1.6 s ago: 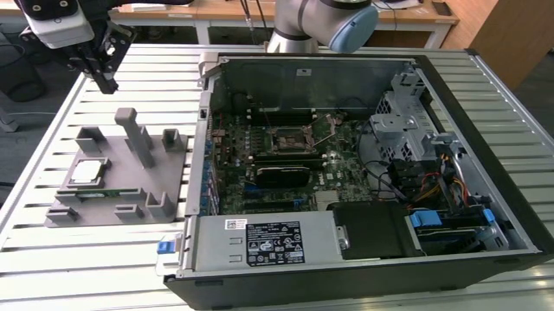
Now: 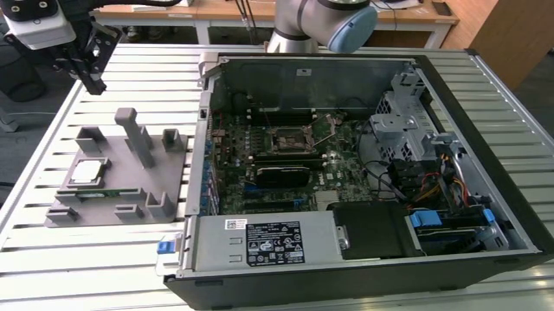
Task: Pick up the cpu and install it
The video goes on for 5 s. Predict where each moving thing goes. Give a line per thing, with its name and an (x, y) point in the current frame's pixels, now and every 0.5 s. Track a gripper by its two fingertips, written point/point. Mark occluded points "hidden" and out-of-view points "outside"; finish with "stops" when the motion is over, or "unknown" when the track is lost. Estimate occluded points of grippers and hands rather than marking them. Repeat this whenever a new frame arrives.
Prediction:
gripper: (104, 96)/(103, 96) (99, 97)/(99, 97) (95, 97)/(94, 97) (89, 97)/(88, 97) (82, 97)/(81, 97) (73, 98)/(73, 98) (63, 101)/(63, 101) (56, 102)/(56, 102) (49, 103)/(49, 103) (45, 103)/(45, 103) (45, 105)/(45, 105)

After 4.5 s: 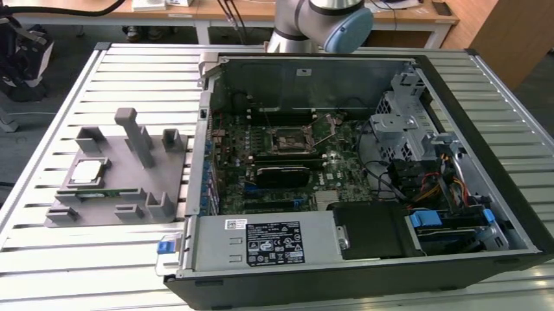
gripper: (45, 103)/(45, 103) (45, 105)/(45, 105) (46, 106)/(46, 106) (48, 109)/(47, 109) (49, 115)/(48, 115) (49, 120)/(48, 120) (51, 124)/(48, 123) (57, 127)/(42, 126) (64, 130)/(34, 129) (67, 133)/(34, 132) (68, 135)/(35, 133)

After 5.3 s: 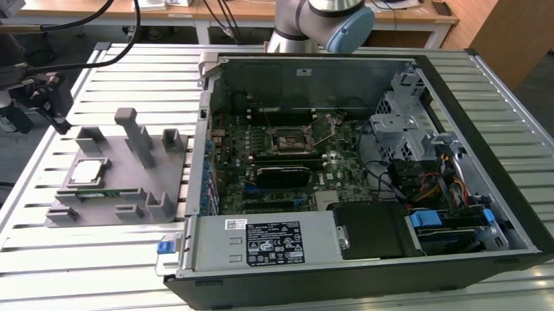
gripper: (69, 135)/(35, 134) (69, 136)/(36, 134) (70, 137)/(37, 135) (70, 137)/(37, 136) (71, 138)/(38, 137) (72, 140)/(39, 138) (73, 141)/(40, 140) (74, 144)/(42, 142) (77, 148)/(45, 146) (79, 150)/(47, 150) (84, 151)/(44, 151)

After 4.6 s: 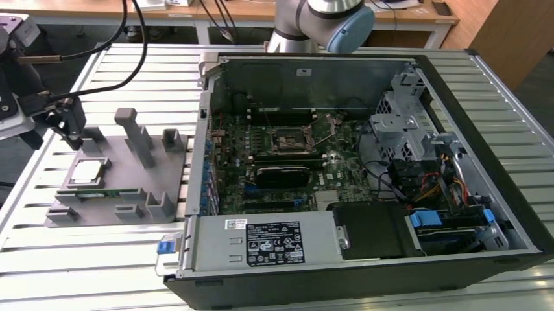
gripper: (79, 150)/(47, 150) (84, 151)/(45, 151) (87, 153)/(48, 153) (90, 155)/(52, 155) (93, 157)/(55, 157) (95, 159)/(58, 159) (97, 161)/(61, 162) (99, 164)/(64, 164) (101, 166)/(66, 166) stops

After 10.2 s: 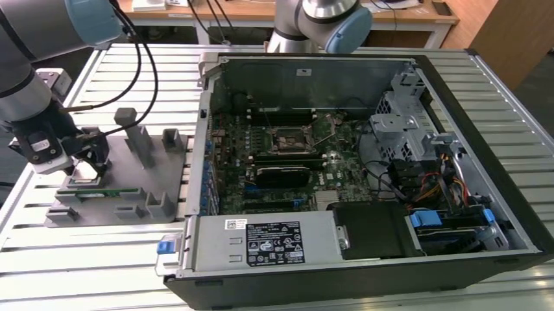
silver square CPU: (87, 171) (86, 171) (85, 170) (83, 166) (80, 163) (79, 161) (78, 159) (77, 158) (76, 157) stops
gripper: (104, 174)/(76, 174) (103, 174)/(77, 174) (102, 173)/(78, 174) (99, 170)/(75, 171) (97, 168)/(72, 168) (95, 165)/(71, 166) (95, 164)/(70, 164) (94, 163)/(69, 163) stops

